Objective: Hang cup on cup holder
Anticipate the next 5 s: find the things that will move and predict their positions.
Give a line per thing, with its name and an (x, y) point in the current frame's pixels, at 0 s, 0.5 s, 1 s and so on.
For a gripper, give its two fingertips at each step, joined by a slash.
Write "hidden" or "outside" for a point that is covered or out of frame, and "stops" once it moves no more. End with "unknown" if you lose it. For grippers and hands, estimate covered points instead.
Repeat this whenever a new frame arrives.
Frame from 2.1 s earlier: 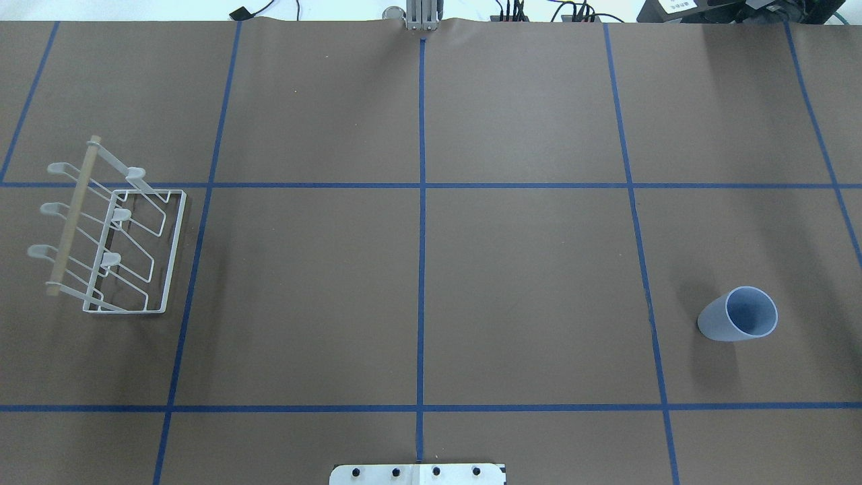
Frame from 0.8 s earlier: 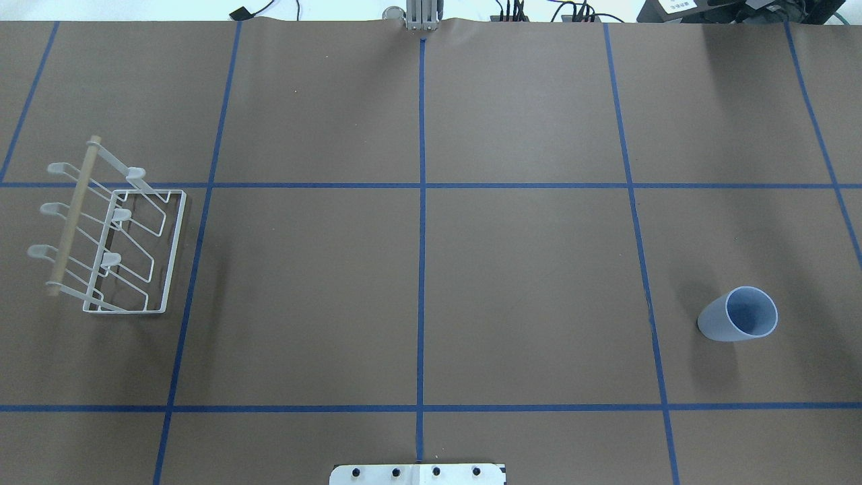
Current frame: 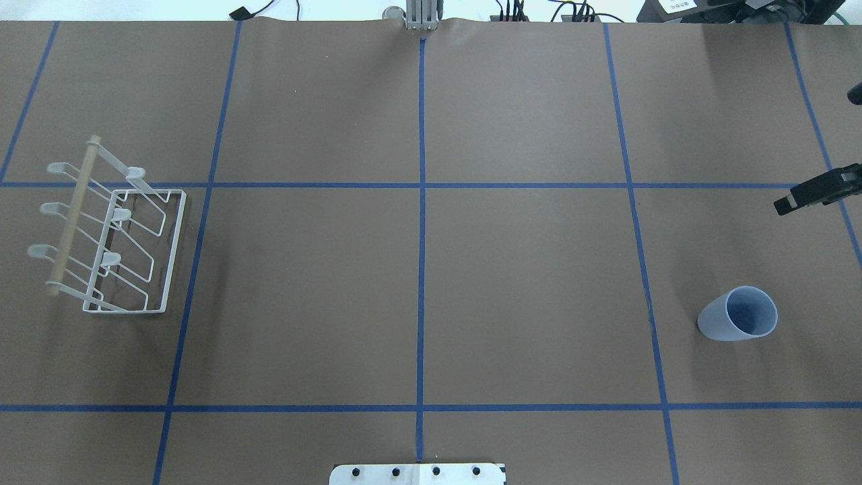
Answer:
light blue cup: (738, 314) (738, 314) (738, 314) (738, 314) (738, 314) (738, 314) (726, 317) (693, 299) (590, 223) (507, 169) (458, 151)
robot's left gripper: outside outside outside outside outside outside outside outside outside outside (60, 70)/(84, 40)
robot's right gripper: (778, 207)/(819, 197) (792, 266)/(838, 259) (772, 293)/(822, 290) (750, 311)/(800, 305) (747, 319)/(797, 313) (742, 321)/(777, 317) (749, 320)/(751, 320) (716, 305)/(718, 304) (609, 228)/(611, 228) (527, 182)/(530, 183) (474, 169)/(475, 171)

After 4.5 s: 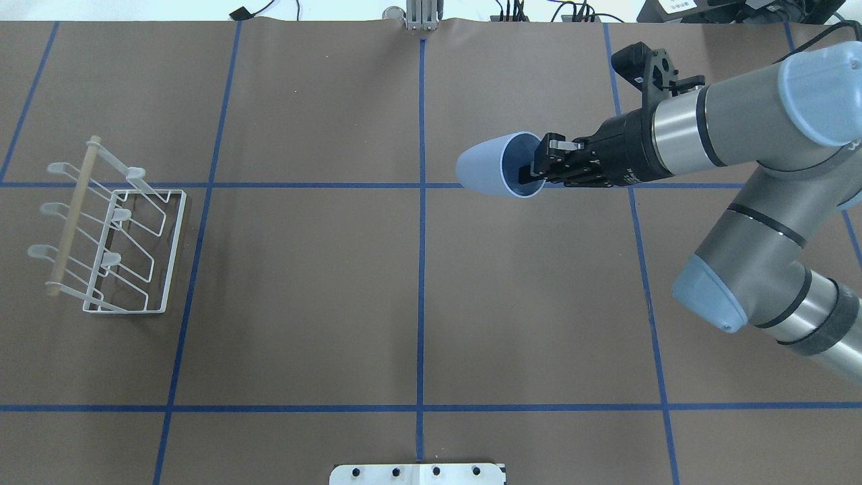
light blue cup: (501, 166) (456, 152) (439, 157) (437, 182) (436, 208) (431, 223) (428, 229) (427, 233) (427, 240) (427, 246) (428, 251)
robot's left gripper: outside (74, 69)/(97, 37) (206, 76)/(218, 22) (299, 115)/(288, 48) (344, 176)/(328, 101) (365, 220)/(350, 145) (376, 253)/(362, 179) (381, 267)/(367, 193) (385, 275)/(373, 202) (392, 284)/(382, 213) (400, 283)/(392, 223)
robot's right gripper: (522, 180)/(525, 181) (471, 169)/(473, 171) (455, 183)/(456, 186) (438, 226)/(439, 229) (453, 241)/(453, 244) (452, 248)/(452, 251) (448, 255)/(448, 257) (448, 257)/(448, 259) (448, 265)/(448, 267) (448, 270)/(449, 272) (450, 273)/(450, 275)

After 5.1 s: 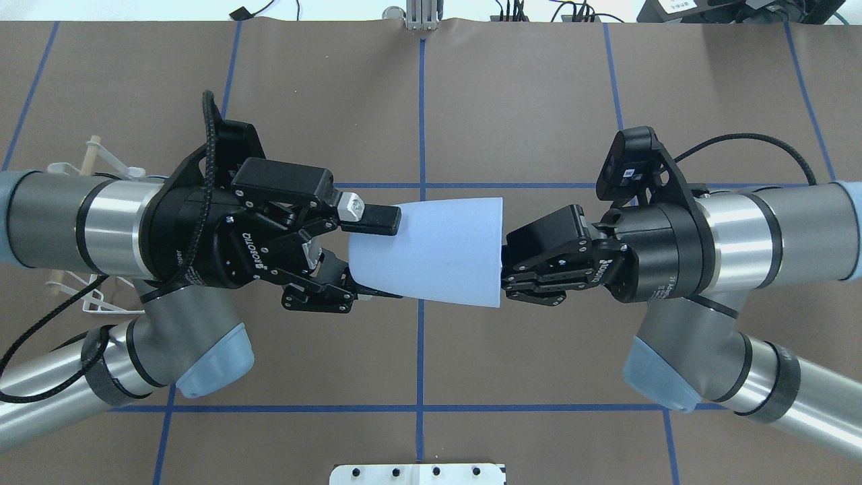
light blue cup: (428, 252) (429, 253) (430, 251) (427, 241) (424, 196) (408, 137) (365, 79) (300, 40) (218, 51) (158, 91) (146, 107)
robot's left gripper: (401, 281)/(395, 226) (402, 281)/(396, 227) (402, 280)/(395, 226) (401, 271)/(393, 215) (399, 238)/(390, 181) (371, 153)/(371, 90) (338, 114)/(352, 61) (271, 62)/(300, 25) (182, 54)/(225, 36) (114, 87)/(166, 88) (113, 107)/(163, 108)
robot's right gripper: (450, 274)/(450, 276) (448, 278)/(449, 282) (460, 270)/(460, 302) (502, 256)/(494, 297) (599, 199)/(579, 240) (693, 71)/(678, 107) (730, 8)/(747, 33) outside (816, 49)/outside (813, 113)/outside (820, 136)/outside

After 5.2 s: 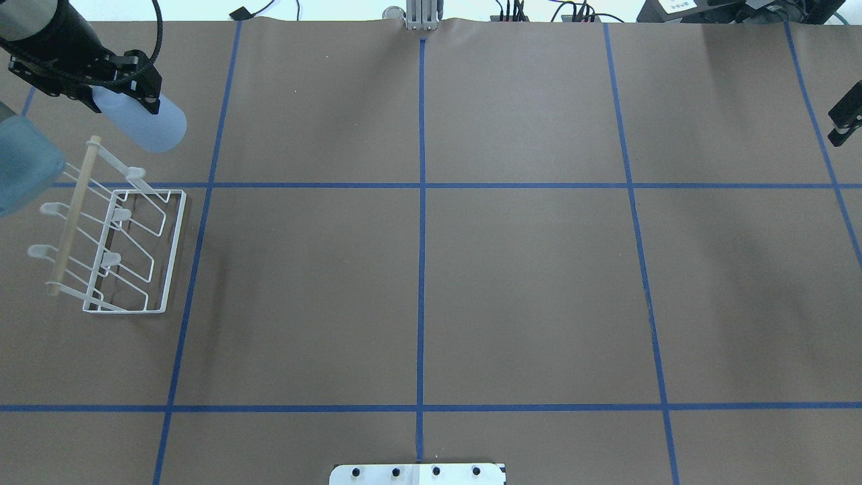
light blue cup: (140, 115) (124, 109) (120, 116) (117, 122) (117, 131) (124, 142) (125, 156) (129, 164) (132, 171) (138, 175) (148, 184)
robot's left gripper: (106, 108)/(155, 109) (88, 98)/(137, 102) (85, 105)/(133, 110) (82, 112)/(130, 117) (78, 118)/(127, 123) (88, 130)/(137, 135) (92, 143)/(139, 149) (91, 149)/(139, 155) (99, 158)/(146, 164) (106, 163)/(151, 169) (107, 163)/(152, 170)
robot's right gripper: (834, 142)/outside (849, 160)/outside stops

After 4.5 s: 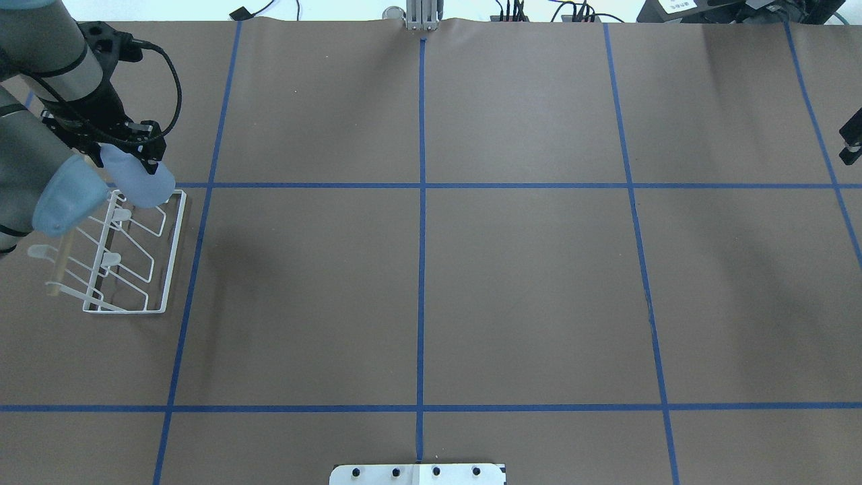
light blue cup: (139, 175) (148, 184) (158, 193) stops
robot's left gripper: (107, 163)/(152, 169) (107, 163)/(151, 170) (86, 151)/(145, 164) (47, 117)/(105, 137) outside/(17, 105) outside outside outside outside outside outside
robot's right gripper: (846, 161)/outside (846, 161)/outside (844, 161)/outside (849, 163)/outside (846, 149)/outside outside outside outside outside stops

